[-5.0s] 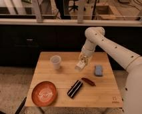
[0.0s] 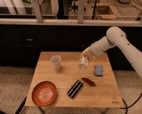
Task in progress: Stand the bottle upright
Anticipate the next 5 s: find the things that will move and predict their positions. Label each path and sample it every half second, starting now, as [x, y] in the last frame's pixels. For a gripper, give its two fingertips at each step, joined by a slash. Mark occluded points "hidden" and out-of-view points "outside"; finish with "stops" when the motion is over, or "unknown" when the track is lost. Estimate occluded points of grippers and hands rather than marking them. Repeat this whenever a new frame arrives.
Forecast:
clear plastic bottle with white cap: [84, 60] [84, 59] [85, 59] [85, 60] [85, 62] [83, 63] stops
robot's right gripper: [84, 60]/[83, 59] [84, 59]/[83, 59] [84, 59]/[84, 58] [85, 60]/[83, 58] [85, 64]/[84, 63] [83, 63]/[83, 63] [82, 62]/[81, 62] [81, 61]/[81, 61] [81, 61]/[81, 61] [82, 63]/[82, 63] [84, 64]/[84, 65]

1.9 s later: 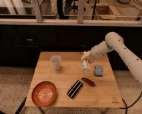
clear plastic bottle with white cap: [85, 62] [83, 63] [83, 63] [84, 63] [84, 63] [84, 63] [84, 63] [84, 64] [85, 65] [85, 66] [86, 67]
robot's right gripper: [85, 63]/[84, 62] [83, 63]/[83, 63] [82, 62]/[82, 62] [81, 61]/[81, 61] [81, 61]/[81, 61] [82, 63]/[82, 63] [83, 64]/[83, 64] [84, 65]/[84, 66] [85, 66]/[85, 67] [85, 68]/[86, 68] [86, 69]/[86, 70]

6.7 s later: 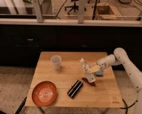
clear plastic bottle with white cap: [88, 71] [91, 71] [94, 71] [98, 73] [101, 74] [103, 74] [103, 75] [103, 75] [103, 75] [101, 75] [98, 74]
robot's right gripper: [88, 73]/[88, 73] [92, 73]/[92, 74] [94, 74]/[95, 74] [99, 75]/[99, 76] [103, 77]/[103, 78] [105, 78]/[105, 79] [104, 77]/[104, 78] [103, 77]/[103, 78] [104, 77]/[104, 78] [103, 77]/[103, 78] [98, 77]/[98, 77]

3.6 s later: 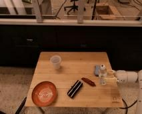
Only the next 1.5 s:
clear plastic bottle with white cap: [103, 75] [103, 75] [101, 74] [98, 74]
robot's right gripper: [103, 77]/[103, 78] [104, 77]/[104, 78] [102, 77]/[102, 78] [98, 76]/[98, 77]

